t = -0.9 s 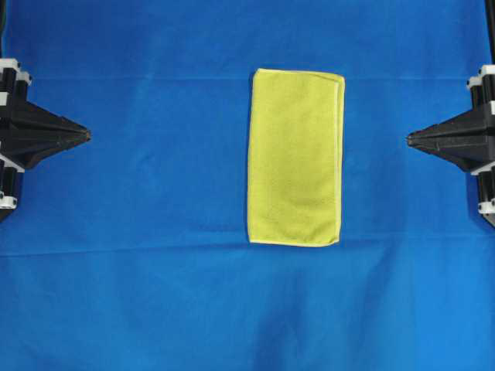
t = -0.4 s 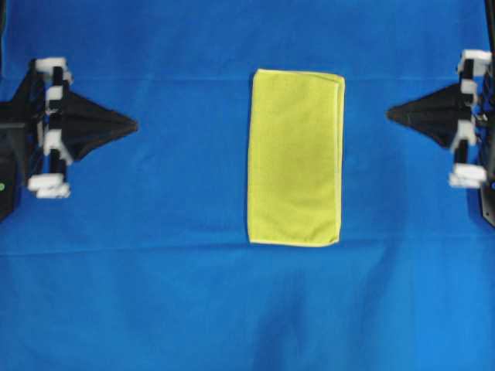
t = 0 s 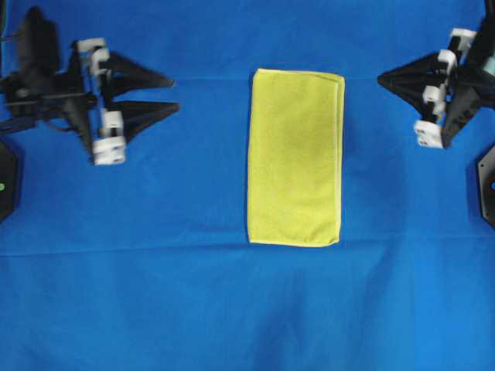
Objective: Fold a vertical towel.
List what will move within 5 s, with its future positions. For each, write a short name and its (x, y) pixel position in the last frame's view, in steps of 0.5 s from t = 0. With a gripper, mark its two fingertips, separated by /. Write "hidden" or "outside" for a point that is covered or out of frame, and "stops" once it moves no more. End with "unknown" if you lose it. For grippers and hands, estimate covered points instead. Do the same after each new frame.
yellow towel: (295, 158) (295, 158) (295, 157) (296, 154) (299, 145) (302, 136) (305, 124) (307, 131) (305, 150) (305, 162) (306, 162)
robot's left gripper: (174, 76)/(181, 110) (222, 53)/(240, 91) (248, 57)/(267, 91) (265, 65)/(272, 77) (267, 70)/(269, 75) (267, 51)/(270, 57) (272, 32)/(275, 39) (275, 83)/(276, 90) (271, 148)/(272, 156) (269, 169)/(269, 176) (269, 172)/(269, 204)
robot's right gripper: (372, 90)/(382, 66) (342, 89)/(364, 54) (328, 94)/(349, 61) (330, 86)/(340, 70) (331, 82)/(339, 70) (333, 62)/(342, 50) (337, 47)/(346, 34) (355, 82)/(363, 67) (356, 147)/(360, 132) (348, 168)/(352, 153) (344, 200)/(351, 160)

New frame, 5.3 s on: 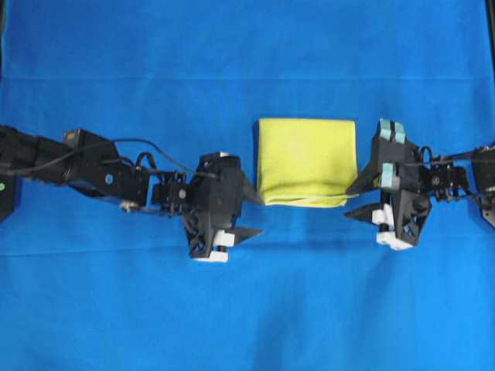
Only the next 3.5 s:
robot's left gripper: (266, 199)/(263, 233) (250, 187)/(246, 225) (212, 149)/(208, 193) (123, 119)/(119, 167) (76, 133)/(70, 175) (66, 135)/(60, 176) stops
robot's right gripper: (346, 225)/(349, 185) (340, 223)/(341, 179) (381, 195)/(377, 142) (446, 165)/(444, 107) (453, 169)/(452, 117) (450, 171)/(449, 120) stops

